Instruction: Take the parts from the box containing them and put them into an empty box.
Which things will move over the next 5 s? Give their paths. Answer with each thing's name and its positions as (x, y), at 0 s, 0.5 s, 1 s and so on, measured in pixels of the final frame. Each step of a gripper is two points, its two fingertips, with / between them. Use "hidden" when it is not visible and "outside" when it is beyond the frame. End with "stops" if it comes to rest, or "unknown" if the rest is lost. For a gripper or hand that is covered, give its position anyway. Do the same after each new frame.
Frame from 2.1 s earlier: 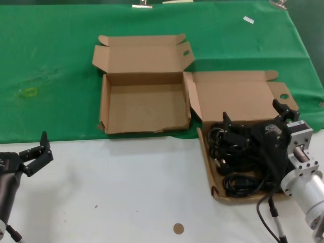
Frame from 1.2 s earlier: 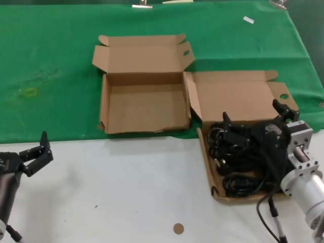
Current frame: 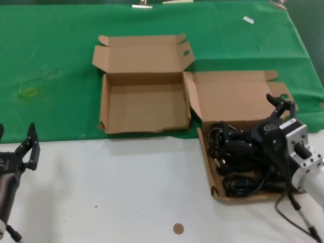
black bundled power cord: (244, 140) (244, 140) (244, 140) (244, 140) (244, 139) (245, 137) (248, 134) (246, 126) (221, 103) (177, 87) (144, 82)
robot's left gripper: (2, 129)/(35, 127) (12, 127)/(27, 126) (17, 126)/(22, 126) stops
robot's right gripper: (225, 123)/(269, 98) (232, 131)/(267, 95) (236, 151)/(258, 107) (254, 167)/(264, 122) (257, 156)/(264, 120) (254, 146)/(259, 124) (257, 141)/(259, 131) (256, 131)/(258, 122) (228, 109)/(230, 100) (184, 92)/(186, 83) (152, 87)/(153, 78)

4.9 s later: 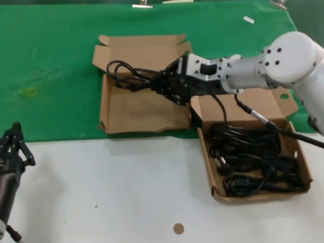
black bundled power cord: (146, 83) (139, 83) (143, 94) stops
robot's left gripper: (18, 126)/(21, 126) (18, 126)/(21, 126) (18, 126)/(21, 126) (17, 126)/(22, 126) (11, 127)/(27, 126) (1, 130)/(36, 127) outside/(43, 130) outside/(46, 132) stops
robot's right gripper: (156, 88)/(157, 79) (147, 86)/(149, 77) (149, 89)/(151, 74) (148, 98)/(153, 68) (144, 107)/(159, 68) (151, 110)/(178, 73) (170, 110)/(207, 82) (200, 112)/(244, 93) (227, 115)/(275, 103) stops

